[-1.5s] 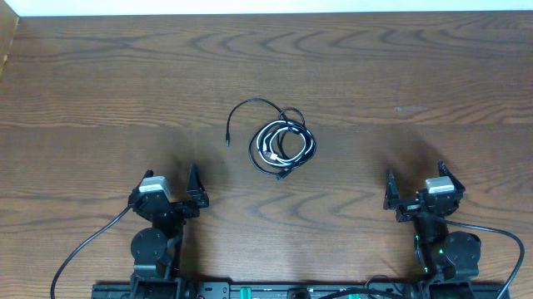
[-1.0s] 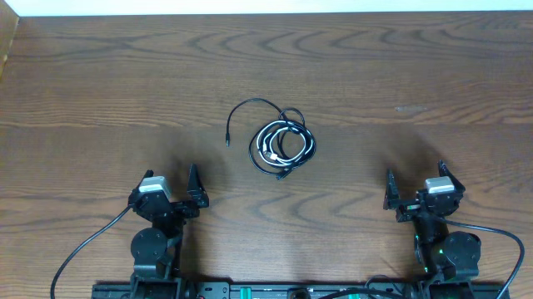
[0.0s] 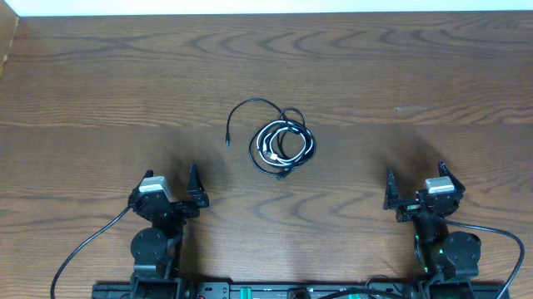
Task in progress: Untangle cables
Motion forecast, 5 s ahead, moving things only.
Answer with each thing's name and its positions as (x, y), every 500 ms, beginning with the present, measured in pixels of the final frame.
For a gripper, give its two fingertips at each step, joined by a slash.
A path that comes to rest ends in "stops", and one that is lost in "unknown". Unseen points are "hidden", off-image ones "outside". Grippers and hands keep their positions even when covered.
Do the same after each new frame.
robot's left gripper: (153, 172)/(194, 166) (153, 172)/(194, 166) (153, 172)/(194, 166) (153, 172)/(194, 166) (153, 172)/(194, 166) (153, 172)/(194, 166) (153, 172)/(194, 166) (153, 172)/(194, 166) (140, 166)/(183, 158) (101, 137)/(158, 127) (138, 132)/(186, 126)

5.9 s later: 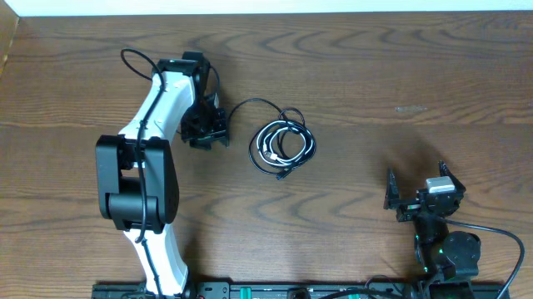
black cable: (279, 139) (279, 139) (279, 139) (279, 139) (279, 139) (279, 139) (279, 139) (268, 140) (249, 121) stops
white cable: (282, 144) (282, 144) (282, 144) (282, 144) (282, 144) (282, 144) (282, 144) (272, 145) (249, 133) stops
robot's left gripper: (212, 147)/(227, 144) (224, 136)/(239, 134) (222, 141)/(237, 140) (228, 145)/(230, 145) (214, 145)/(242, 143) (240, 107)/(243, 107) (264, 143)/(281, 145) (250, 145)/(255, 148) (229, 107)/(240, 116) (260, 113)/(274, 119) (265, 113)/(276, 117)

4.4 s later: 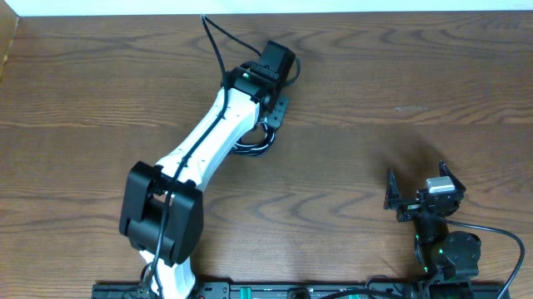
black cable: (247, 121) (247, 121) (247, 121) (247, 121) (246, 120) (246, 120) (246, 120) (242, 124) (258, 120) (275, 127) (288, 131)
white cable: (249, 133) (249, 133) (249, 133) (249, 133) (248, 133) (248, 133) (248, 133) (245, 136) (261, 121) (276, 131) (286, 138)
robot's left gripper: (257, 108)/(272, 114) (268, 113)/(279, 118) (256, 113)/(267, 117) (255, 116)/(266, 119) (258, 117)/(266, 119) (258, 117)/(266, 119) (262, 118)/(264, 118) (258, 118)/(259, 119) (253, 92)/(254, 92) (264, 98)/(265, 98) (290, 117)/(291, 118)
robot's right gripper: (389, 170)/(436, 163) (389, 170)/(436, 163) (389, 170)/(436, 163) (389, 170)/(436, 163) (389, 170)/(436, 163) (389, 170)/(436, 163) (389, 170)/(436, 163) (389, 170)/(436, 163) (389, 170)/(436, 163) (389, 169)/(437, 162) (389, 157)/(439, 143)

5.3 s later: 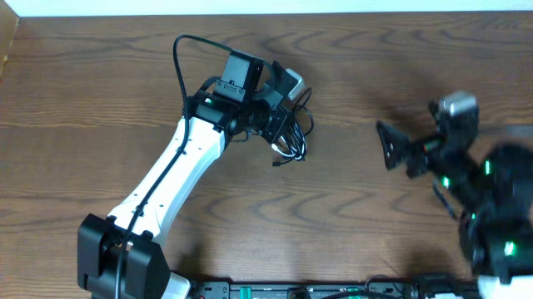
black cable: (292, 130) (284, 124) (296, 130) (293, 131) (322, 120) (309, 120) (295, 121) (294, 119) (293, 120) (293, 123) (292, 126)
white cable: (289, 140) (281, 133) (291, 139) (289, 140) (317, 125) (302, 124) (286, 129) stops
robot's left gripper: (292, 118)/(293, 118) (280, 109)/(281, 109) (288, 114)/(289, 115) (289, 115)/(290, 116) (289, 120)/(290, 121) (278, 112)/(285, 115) (281, 101)/(292, 108) (283, 101)/(292, 108) (282, 100)/(291, 107) (270, 96)/(282, 102) (278, 97)/(288, 105)
robot's right gripper: (378, 122)/(423, 104) (359, 94)/(363, 92) (311, 111)/(322, 103) (303, 114)/(303, 114) (329, 102)/(329, 102) (315, 101)/(315, 101) (294, 107)/(294, 107) (292, 105)/(292, 105) (292, 103)/(292, 103) (287, 112)/(287, 112) (286, 113)/(286, 113)

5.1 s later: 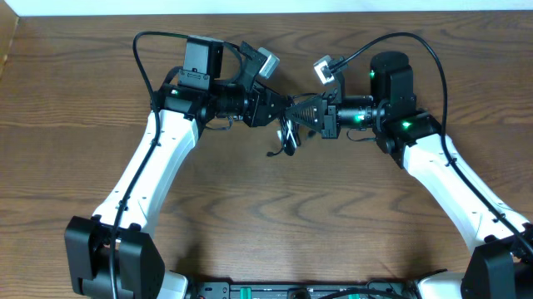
black cable: (291, 126) (293, 127) (294, 128) (294, 125) (294, 123) (304, 119) (312, 112) (292, 102) (293, 109) (300, 111) (299, 112)
white cable: (287, 132) (285, 134) (286, 135) (287, 132) (288, 130) (301, 124) (310, 114) (283, 96) (283, 106) (288, 108) (287, 108)
robot's left gripper: (281, 97)/(291, 105) (283, 100)/(289, 106) (285, 103)/(287, 105) (285, 107)/(286, 108) (285, 102)/(286, 103) (261, 89)/(262, 90) (243, 94)/(244, 95) (238, 99)/(239, 99) (245, 97)/(257, 96) (256, 92)/(275, 83) (258, 95)/(279, 75)
robot's right gripper: (286, 114)/(286, 114) (286, 114)/(286, 114) (287, 112)/(287, 112) (291, 109)/(291, 109) (306, 109)/(306, 109) (333, 105)/(333, 105) (331, 98)/(331, 98) (297, 88)/(297, 88) (298, 91)/(298, 91) stops

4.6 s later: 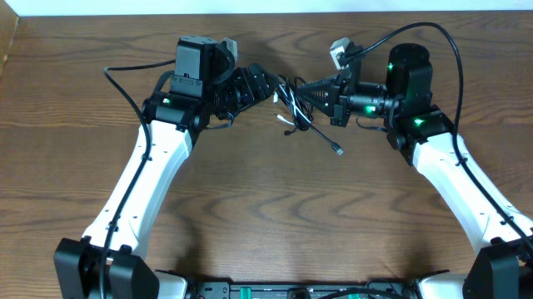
black cable: (302, 110) (298, 112) (304, 114) (301, 113) (299, 113) (297, 112) (289, 118) (283, 114) (276, 105) (272, 101) (270, 100)
white cable: (291, 106) (286, 109) (294, 114) (291, 113) (288, 113) (286, 115) (277, 116) (270, 112) (264, 103) (261, 101) (259, 103)
robot's left gripper: (253, 94)/(277, 81) (261, 96)/(282, 75) (272, 109)/(294, 88) (274, 104)/(295, 82) (275, 101)/(291, 85) (279, 104)/(280, 103) (272, 111)/(273, 111) (262, 101)/(264, 101) (255, 89)/(256, 87) stops
robot's right gripper: (298, 92)/(298, 92) (298, 92)/(298, 92) (298, 92)/(298, 92) (295, 94)/(295, 94) (294, 95)/(294, 95) (302, 90)/(302, 90) (347, 46)/(347, 46) (341, 61)/(354, 52) (313, 118)/(325, 108) (281, 130)/(295, 116) (287, 96)/(287, 96)

